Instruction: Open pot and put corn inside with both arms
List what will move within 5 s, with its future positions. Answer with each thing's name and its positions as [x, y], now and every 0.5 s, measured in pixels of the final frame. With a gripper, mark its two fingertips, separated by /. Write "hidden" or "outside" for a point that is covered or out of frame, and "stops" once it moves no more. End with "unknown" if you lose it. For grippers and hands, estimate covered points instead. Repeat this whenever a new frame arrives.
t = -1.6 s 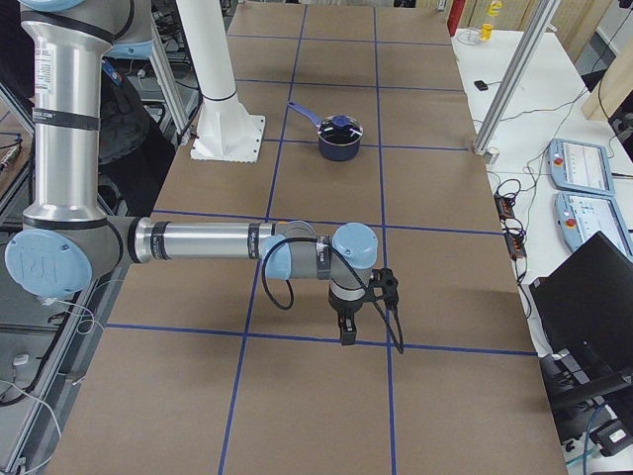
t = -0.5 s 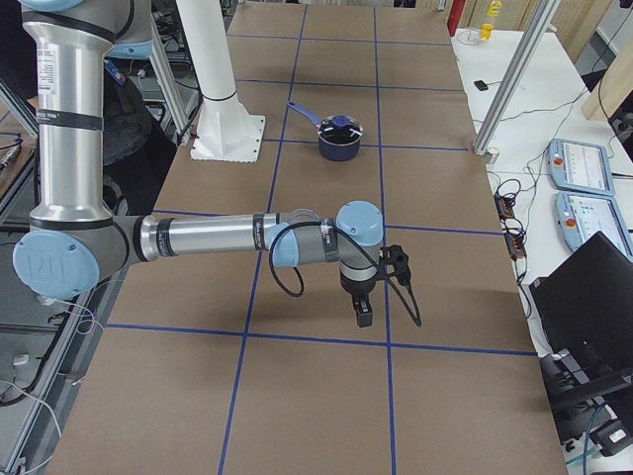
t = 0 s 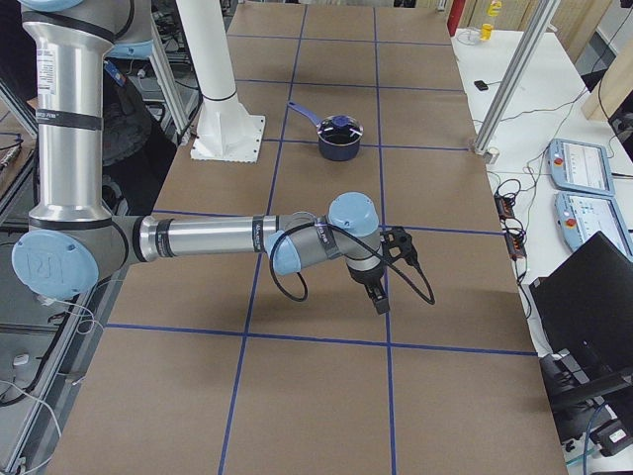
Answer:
robot's left gripper: outside outside [377, 20]/[370, 25] [370, 61]/[365, 69] [357, 96]/[357, 107] [345, 110]/[349, 122] [333, 117]/[338, 130] [334, 121]/[337, 132] [334, 121]/[337, 131] [335, 121]/[338, 130] [335, 110]/[336, 119]
robot's right gripper: [366, 277]/[381, 307] [376, 261]/[389, 291] [381, 242]/[390, 271] stops

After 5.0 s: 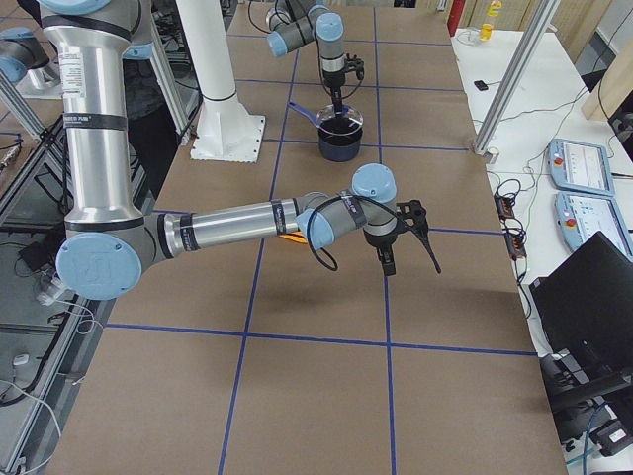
glass lid with blue knob: [339, 119] [342, 97] [346, 75] [340, 62] [334, 59] stops
robot's left gripper: [335, 110]/[336, 119] [337, 79]/[336, 88] [346, 62]/[342, 69] [340, 51]/[334, 57] [332, 53]/[325, 57] [331, 56]/[324, 60] [336, 46]/[326, 51] [345, 26]/[337, 33] outside outside outside
robot's right gripper: [380, 242]/[388, 271] [380, 242]/[388, 271] [379, 242]/[387, 271] [379, 244]/[387, 273] [378, 245]/[386, 274] [378, 245]/[386, 274] [378, 245]/[386, 274] [378, 242]/[386, 270] [371, 225]/[376, 253] [338, 221]/[338, 245] [314, 224]/[309, 245]

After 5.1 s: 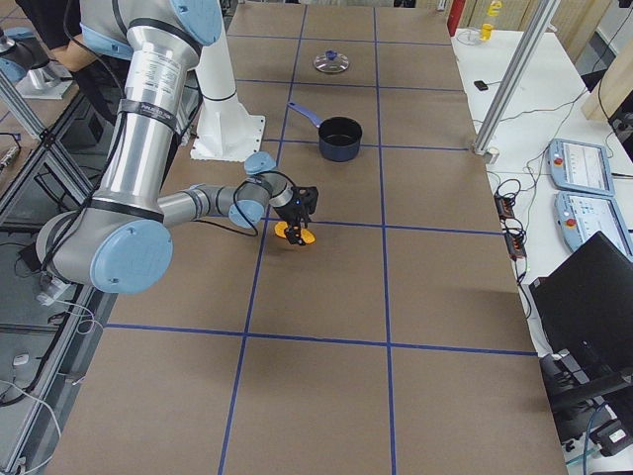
yellow corn cob: [295, 234] [302, 231] [309, 228] [316, 223] [347, 161] [345, 150] [342, 142] [340, 137] stops
robot's right gripper: [308, 224]/[304, 245] [297, 225]/[293, 243] [299, 227]/[297, 237] [324, 213]/[324, 222] [347, 153]/[348, 161] [347, 125]/[348, 132] [345, 118]/[345, 131] [380, 126]/[383, 143] [417, 170]/[426, 190] [413, 230]/[424, 256] [377, 297]/[387, 330]

